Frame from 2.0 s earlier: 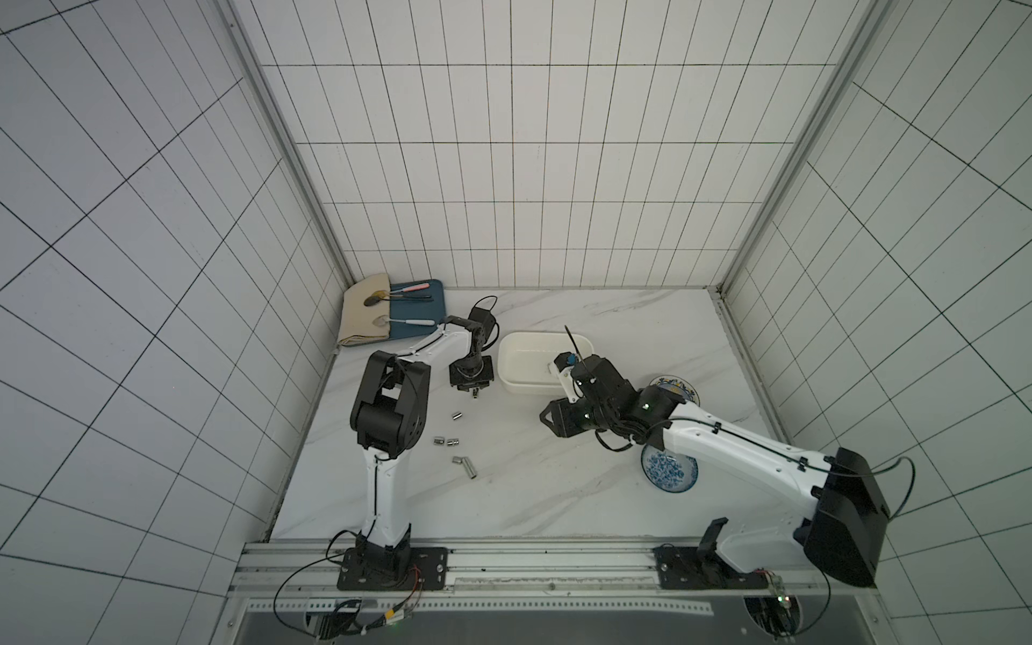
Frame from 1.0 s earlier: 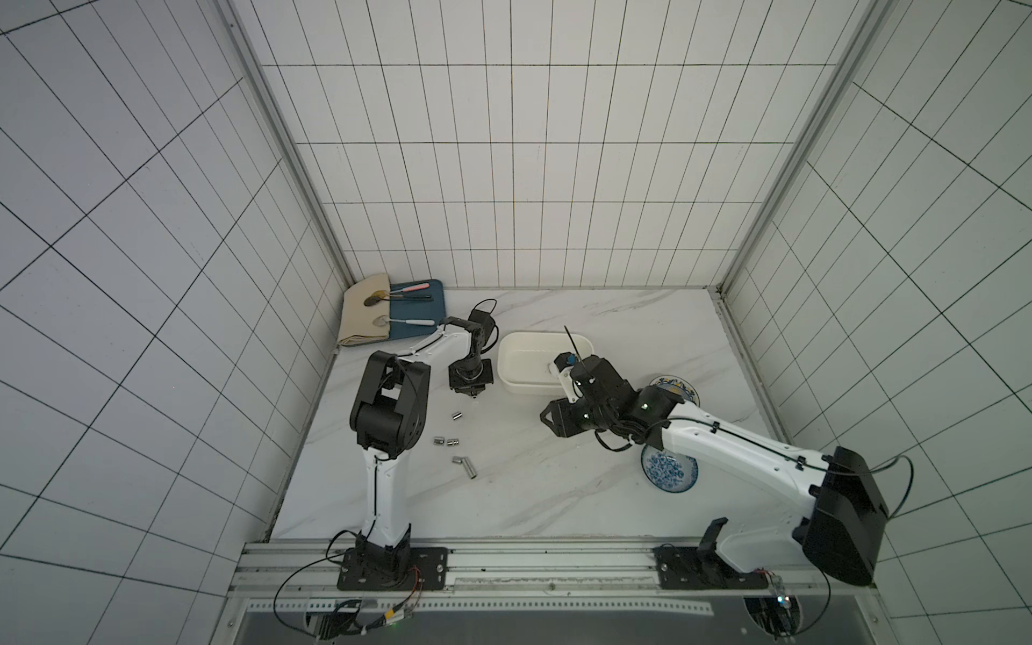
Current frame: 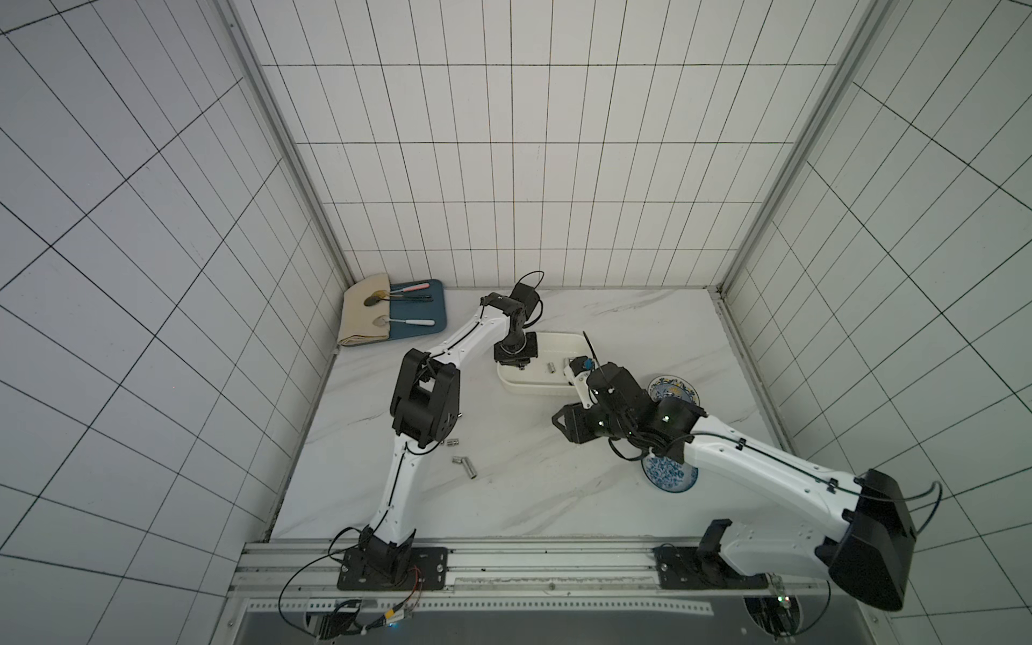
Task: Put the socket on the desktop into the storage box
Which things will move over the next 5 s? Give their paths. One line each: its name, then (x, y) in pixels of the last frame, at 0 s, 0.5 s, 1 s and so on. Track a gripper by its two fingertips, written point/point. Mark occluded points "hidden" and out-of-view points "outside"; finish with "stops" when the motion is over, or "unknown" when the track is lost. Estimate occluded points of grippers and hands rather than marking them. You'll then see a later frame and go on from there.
robot's left gripper: (521, 364)/(526, 363) (524, 365)/(529, 365) (521, 367)/(533, 365) (516, 356)/(530, 354) (486, 375)/(504, 371) (457, 405)/(479, 397) (445, 414)/(469, 403) (447, 414)/(469, 403) (448, 414)/(467, 405) stops

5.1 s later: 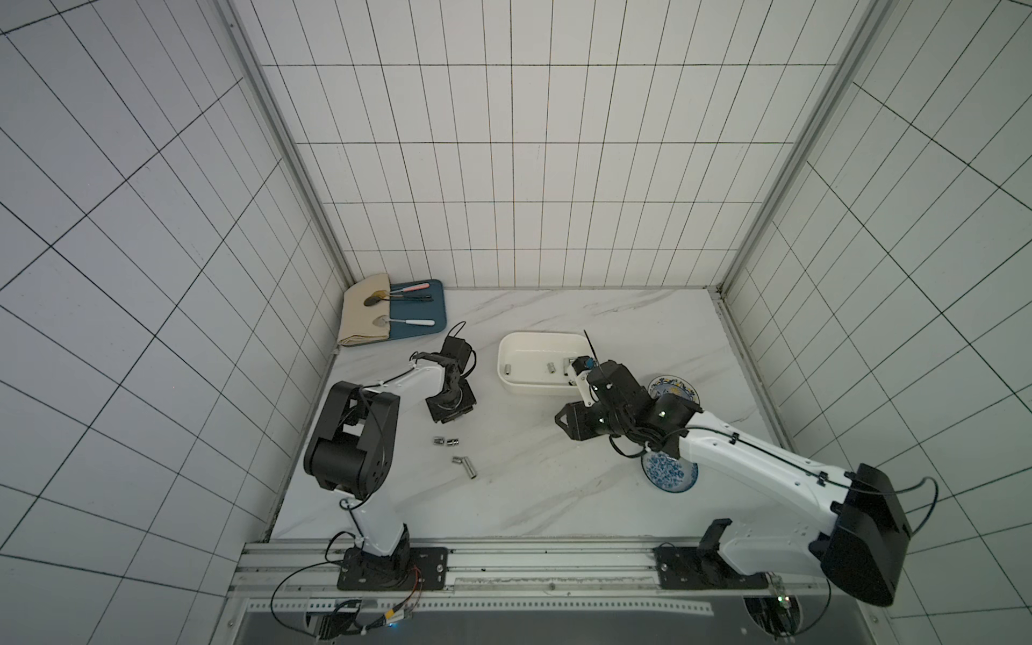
short metal socket: (456, 416) (456, 416) (463, 382) (490, 361) (513, 354) (523, 355) (528, 358) stops
robot's left gripper: (452, 418)/(464, 412) (455, 416)/(462, 413) (463, 381)/(471, 377) (491, 360)/(498, 357) (516, 354)/(524, 351) (529, 353)/(535, 351) (530, 355)/(539, 352) (528, 356)/(541, 351) (511, 359)/(528, 353) (479, 395)/(500, 388) (462, 444)/(482, 435)

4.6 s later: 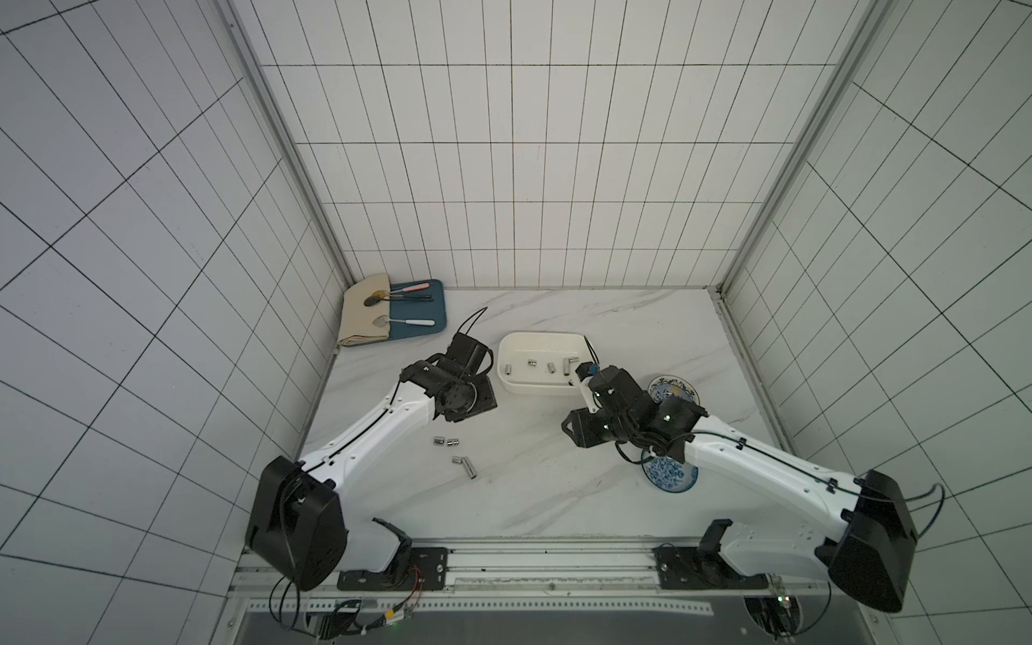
long metal socket: (469, 468) (469, 468) (469, 468) (469, 468) (469, 467) (472, 464) (480, 453) (495, 426) (519, 390) (531, 369) (534, 367)
robot's left gripper: (473, 407)/(493, 400) (459, 456)/(480, 446) (454, 473)/(475, 461) (456, 474)/(474, 465) (461, 472)/(475, 465) (470, 466)/(477, 463) (477, 458)/(484, 455) (493, 425)/(500, 423) (519, 387)/(525, 385) (530, 366)/(536, 364) (534, 365)/(540, 363)
robot's right gripper: (563, 427)/(579, 423) (554, 437)/(570, 431) (541, 448)/(557, 439) (540, 449)/(555, 441) (541, 448)/(556, 440) (541, 446)/(557, 438) (542, 444)/(558, 436) (547, 437)/(564, 429) (563, 422)/(580, 415) (576, 412)/(594, 408) (578, 411)/(596, 408)

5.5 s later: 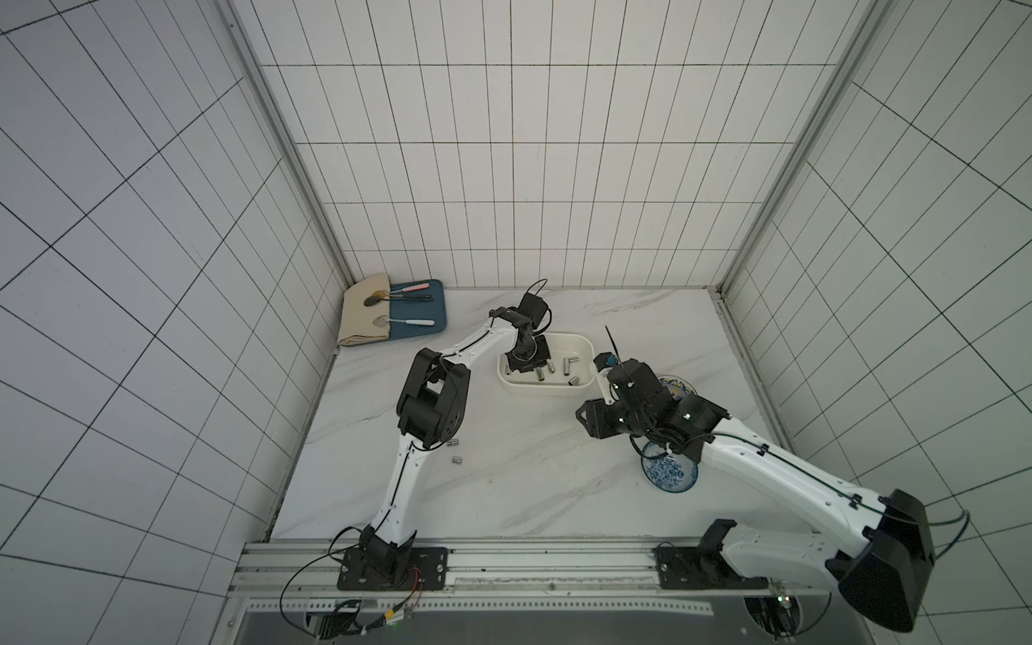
long metal socket: (539, 372) (536, 374) (519, 374) stops
robot's left gripper: (535, 369)/(544, 365) (531, 366)/(544, 361) (511, 372)/(528, 367) (454, 408)/(475, 397) (423, 437)/(442, 422) (428, 446)/(446, 431) (432, 450)/(447, 436) (433, 451)/(447, 437) (433, 447)/(443, 437) (433, 442)/(439, 435) (436, 426)/(442, 420)
robot's right gripper: (578, 414)/(596, 410) (578, 415)/(596, 411) (570, 425)/(587, 419) (544, 439)/(560, 431) (533, 448)/(549, 438) (533, 446)/(549, 436) stops

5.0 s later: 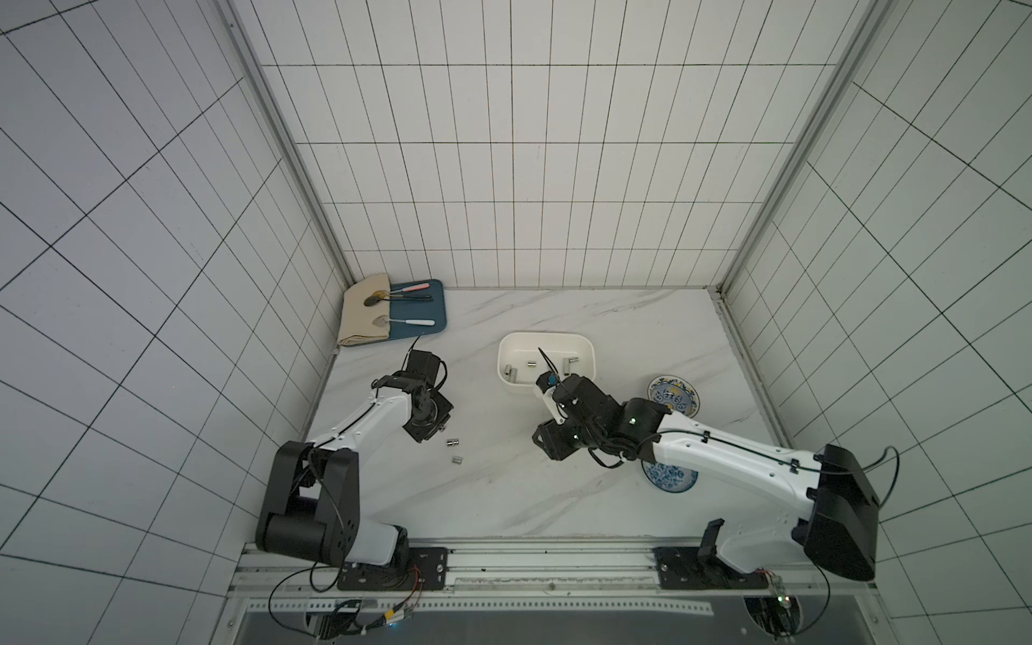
short metal socket: (439, 427) (460, 398) (493, 366) (522, 352) (529, 360) (534, 369) stops
robot's left gripper: (436, 428)/(441, 421) (457, 397)/(462, 392) (492, 365)/(498, 360) (522, 352)/(528, 348) (530, 361)/(536, 357) (529, 362)/(539, 356) (531, 357)/(545, 349) (507, 372)/(525, 364) (453, 416)/(478, 406) (439, 437)/(467, 428) (439, 442)/(464, 435)
robot's right gripper: (534, 438)/(551, 429) (539, 430)/(556, 422) (555, 419)/(572, 412) (568, 418)/(586, 412) (573, 418)/(591, 413) (574, 419)/(592, 414) (575, 418)/(592, 413) (571, 423)/(588, 417) (560, 436)/(577, 429) stops

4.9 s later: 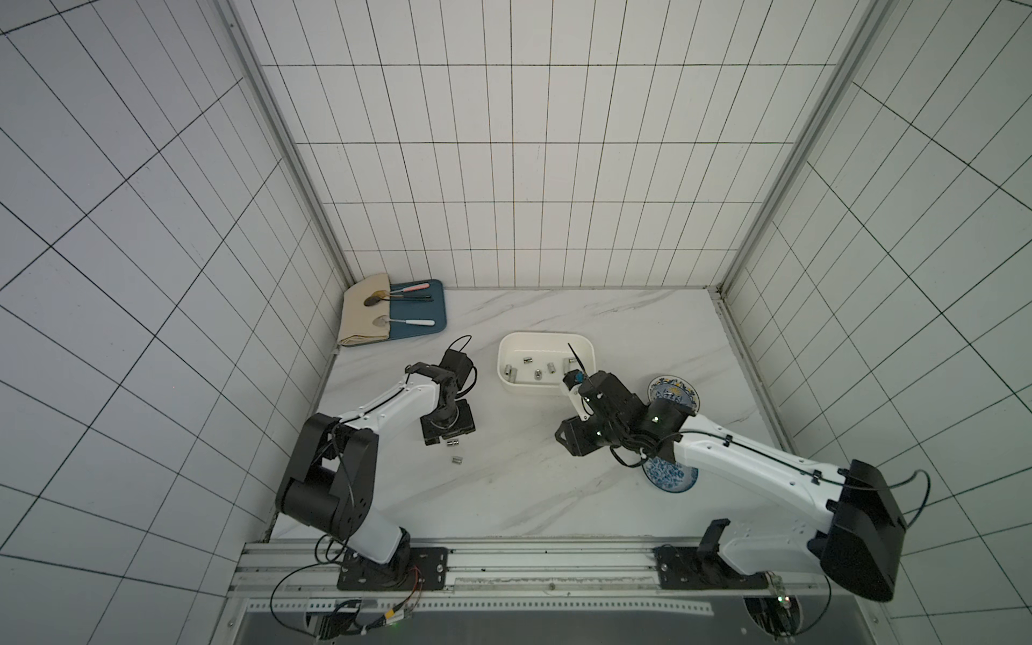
short metal socket: (453, 442) (453, 442) (453, 442) (452, 442) (457, 417) (477, 383) (502, 362) (521, 353) (522, 363) (522, 376) (524, 379)
robot's left gripper: (439, 441)/(465, 433) (441, 445)/(463, 438) (444, 445)/(461, 440) (447, 445)/(457, 442) (455, 420)/(464, 417) (477, 383)/(486, 380) (508, 356)/(517, 353) (521, 354)/(529, 351) (518, 359)/(531, 354) (512, 359)/(529, 353) (486, 387)/(508, 381)
robot's right gripper: (555, 438)/(572, 430) (556, 437)/(573, 430) (556, 437)/(573, 430) (556, 437)/(573, 429) (557, 435)/(574, 428) (560, 431)/(577, 424) (567, 423)/(585, 417) (570, 421)/(588, 415) (571, 420)/(588, 414) (570, 420)/(588, 415) (561, 433)/(578, 425)

